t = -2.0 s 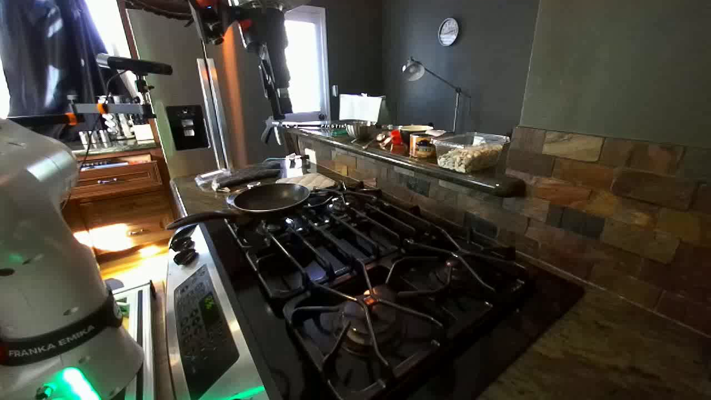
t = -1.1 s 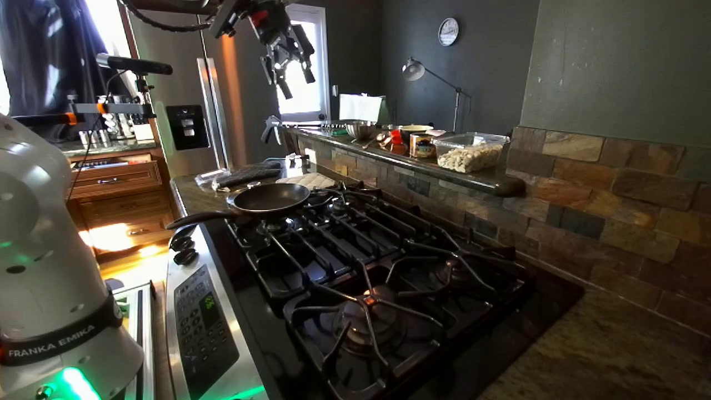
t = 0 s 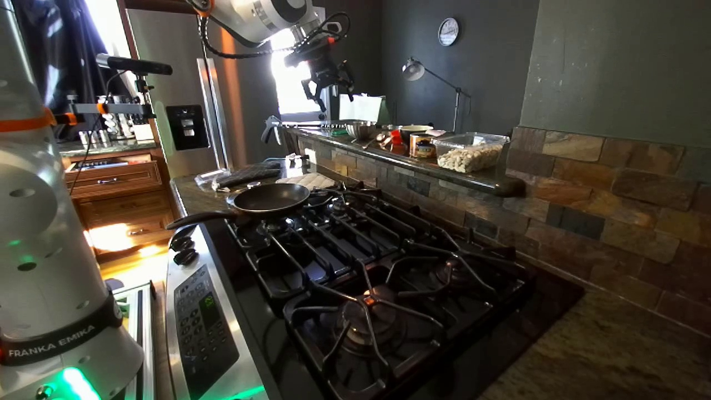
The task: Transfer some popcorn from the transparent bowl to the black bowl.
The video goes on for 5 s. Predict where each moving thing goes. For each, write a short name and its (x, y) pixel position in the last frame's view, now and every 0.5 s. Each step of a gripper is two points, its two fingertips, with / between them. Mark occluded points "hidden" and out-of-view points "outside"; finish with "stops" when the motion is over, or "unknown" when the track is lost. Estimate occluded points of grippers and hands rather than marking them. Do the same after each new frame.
gripper: (353, 100)/(327, 110) (354, 99)/(328, 109) (360, 99)/(334, 107) (378, 103)/(352, 110) (399, 97)/(372, 105) (410, 103)/(386, 112) (437, 108)/(417, 113) (444, 108)/(424, 113) (471, 116)/(455, 118) (473, 125)/(460, 123) (474, 133)/(462, 130)

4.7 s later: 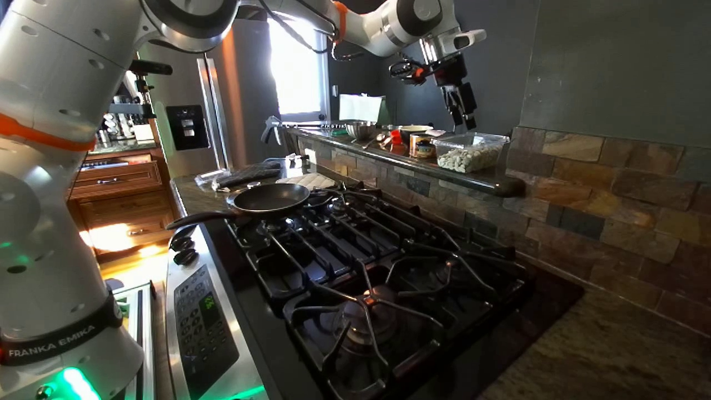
white popcorn piece: (463, 152) (463, 152) (463, 152) (463, 152) (463, 152) (463, 151) (463, 150) (463, 144) (462, 137) stops
gripper: (473, 128)/(461, 125) (474, 136)/(462, 133) (474, 145)/(467, 142) (473, 148)/(465, 143) (473, 153)/(463, 148) (469, 152)/(466, 151) (469, 152)/(466, 151) (470, 139)/(468, 137) (472, 134)/(469, 133) stops

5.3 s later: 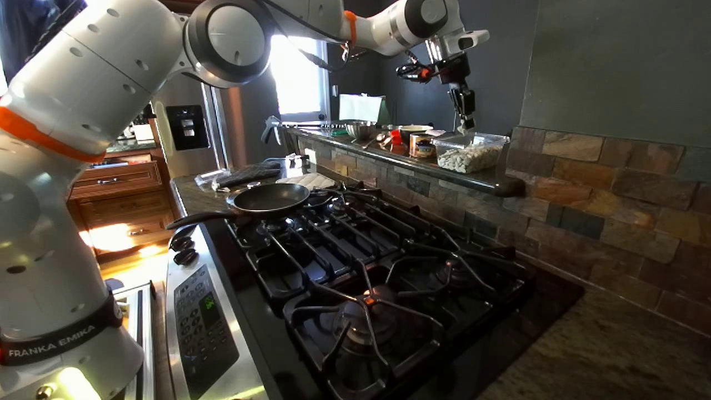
white popcorn piece: (461, 130) (450, 113) (435, 108) (419, 105) (410, 108) (410, 111) (414, 113) (413, 116) hidden hidden hidden
gripper: (472, 128)/(470, 127) (461, 110)/(458, 109) (437, 102)/(434, 101) (425, 102)/(421, 102) (418, 106)/(414, 106) (417, 109)/(413, 109) (421, 112)/(416, 111) (420, 115)/(415, 115) (418, 119)/(413, 118) (423, 119)/(407, 118) (427, 109)/(405, 109)

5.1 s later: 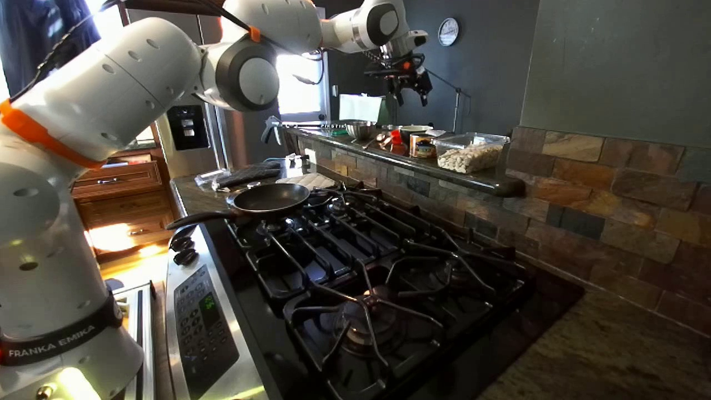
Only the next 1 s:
gripper: (426, 104)/(404, 104) (412, 91)/(389, 93) (403, 88)/(380, 90)

